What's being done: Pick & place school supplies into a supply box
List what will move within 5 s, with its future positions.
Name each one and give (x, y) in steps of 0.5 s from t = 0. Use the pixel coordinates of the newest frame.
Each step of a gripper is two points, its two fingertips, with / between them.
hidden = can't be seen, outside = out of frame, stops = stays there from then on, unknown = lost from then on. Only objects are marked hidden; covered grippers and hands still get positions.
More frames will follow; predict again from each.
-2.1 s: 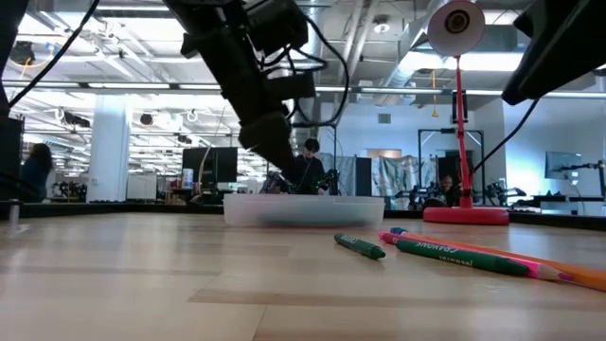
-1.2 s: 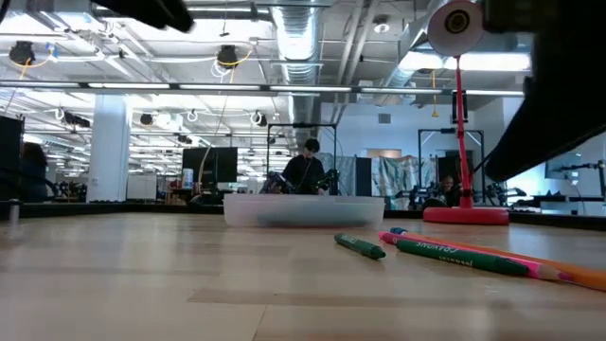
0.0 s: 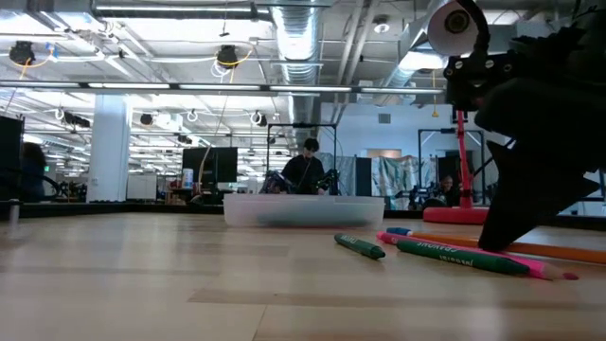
orange pencil with blue eraser: (502, 244) (502, 242) (503, 240) (502, 240) (501, 240) (500, 239) (494, 225) (442, 193) (367, 177) (348, 186) (329, 195)
robot's left gripper: outside outside outside outside outside outside outside outside (89, 2)/outside (68, 16)/(33, 10) (63, 11)/(28, 6)
robot's right gripper: (491, 251)/(497, 246) (502, 250)/(502, 250) (509, 250)/(509, 250) (519, 256)/(518, 254) (510, 249)/(509, 249) (497, 243)/(497, 243) (497, 232)/(497, 232) (437, 189)/(437, 189) (326, 168)/(326, 168) (300, 174)/(300, 174) (310, 201)/(310, 200)

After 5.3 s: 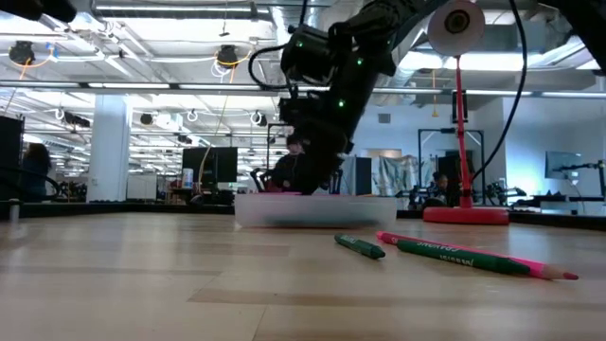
green crayon: (360, 246) (360, 246) (360, 246) (360, 246) (360, 246) (360, 246) (360, 246) (360, 246) (364, 247) (375, 246) (374, 247)
robot's left gripper: (74, 17)/(43, 14) (81, 23)/(53, 20) (93, 10)/(70, 4) (143, 1)/(129, 1) (172, 24)/(161, 26) (177, 24)/(156, 22) (117, 22)/(49, 2) (306, 140)/(284, 149) (365, 214)/(349, 227) (357, 241)/(341, 253) (341, 253)/(327, 260)
robot's right gripper: (306, 193)/(308, 192) (320, 93)/(322, 99) (397, 23)/(393, 30) outside outside outside/(495, 11) outside/(484, 12) (513, 7)/(490, 21) outside/(544, 1) outside outside

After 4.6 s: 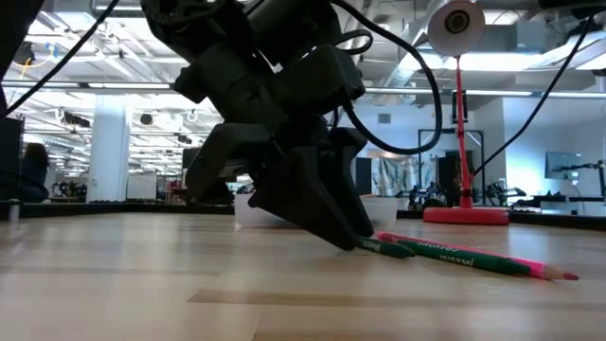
green crayon: (377, 246) (373, 247) (369, 247) (365, 247) (364, 247) (355, 244) (324, 244) (274, 243) (273, 243) (266, 243) (255, 242)
pink pencil: (477, 257) (477, 257) (477, 257) (477, 257) (478, 257) (481, 257) (497, 256) stops
robot's left gripper: (355, 243)/(339, 254) (338, 254)/(324, 262) (310, 272)/(297, 279) (306, 273)/(296, 280) (305, 274)/(296, 280) (287, 280)/(283, 283) (248, 280)/(244, 282) (207, 272)/(199, 275) (221, 259)/(208, 264) (209, 260)/(208, 261) (191, 261)/(188, 263)

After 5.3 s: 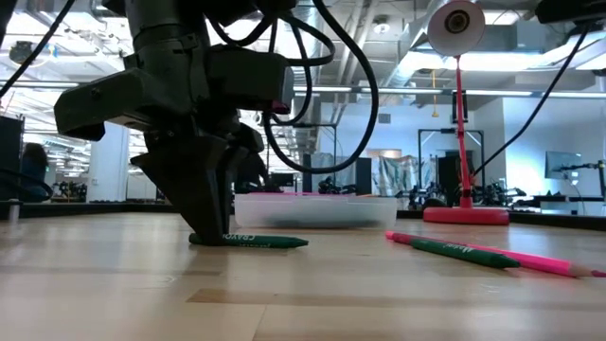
green crayon: (248, 242) (266, 215) (285, 189) (295, 173) hidden hidden hidden hidden hidden hidden hidden
green crayon: (464, 253) (464, 253) (464, 253) (464, 253) (464, 253) (464, 253) (464, 253) (462, 253) (454, 253) (446, 254) (389, 266)
red crayon: (434, 245) (434, 245) (434, 245) (434, 245) (434, 245) (434, 245) (434, 245) (432, 245) (421, 245) (410, 245) (341, 248)
robot's left gripper: (195, 260)/(190, 262) (211, 232)/(211, 232) (261, 168)/(261, 169) (279, 174)/(279, 175) (285, 172)/(287, 178) (259, 107)/(251, 113) outside/(166, 3) outside outside outside outside
robot's right gripper: outside/(542, 15) (570, 2)/(536, 20) (579, 7)/(542, 24) (579, 11)/(542, 27) (578, 13)/(543, 29) (502, 93)/(493, 104) (470, 205)/(470, 209) (498, 212)/(497, 217) (489, 202)/(489, 208) (504, 255)/(499, 252) (487, 258)/(488, 255)

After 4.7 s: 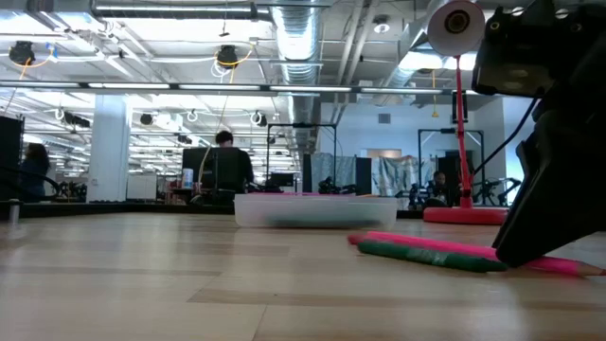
green crayon: (431, 257) (362, 272) (288, 287) (248, 296) (280, 279) (319, 255) (335, 248) (351, 241) (344, 241) (337, 242) (327, 243)
red crayon: (391, 246) (308, 249) (235, 253) (211, 257) hidden (311, 245) (358, 243) (405, 241) (399, 242) (393, 243) (387, 244)
robot's left gripper: outside outside (139, 68)/(72, 64) (251, 215)/(180, 253) (302, 228)/(275, 257) (319, 190)/(299, 213) (308, 207)/(295, 220) (281, 229)/(263, 243) (255, 234)/(228, 252) (251, 234)/(223, 253) (257, 234)/(232, 251)
robot's right gripper: (501, 259)/(498, 255) (482, 261)/(483, 257) (488, 268)/(483, 259) (495, 269)/(489, 259) (504, 268)/(497, 258) (503, 269)/(496, 259) (494, 270)/(488, 260) (524, 276)/(519, 271) (558, 247)/(557, 246) (564, 248)/(563, 247) (568, 247)/(562, 246)

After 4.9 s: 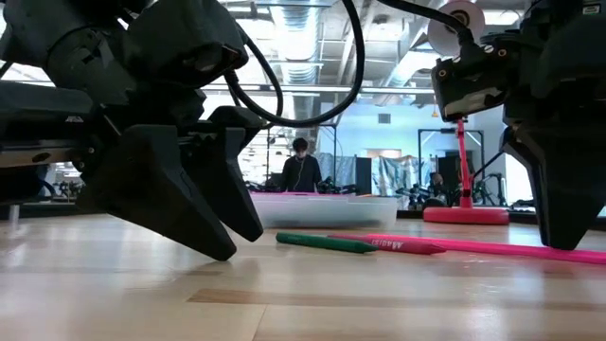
pink pencil: (499, 249) (499, 249) (499, 249) (494, 247) (488, 244) (477, 237) (408, 192) (340, 170) (322, 183) (324, 196) (324, 196)
robot's left gripper: (256, 235)/(230, 252) (264, 228)/(240, 244) (256, 231)/(229, 247) (217, 239)/(173, 259) (191, 255)/(149, 279) (183, 226)/(153, 251) (175, 183)/(159, 205) (176, 180)/(161, 202) (161, 178)/(143, 201) (161, 176)/(143, 199) (172, 166)/(153, 188)
robot's right gripper: (564, 247)/(558, 245) (566, 251)/(559, 249) (570, 254)/(564, 252) (584, 260)/(584, 260) (565, 257)/(565, 257) (532, 242)/(532, 242) (466, 194)/(466, 194) (374, 177)/(374, 177) (351, 178)/(351, 177) (352, 180)/(353, 179) (370, 158)/(369, 155)

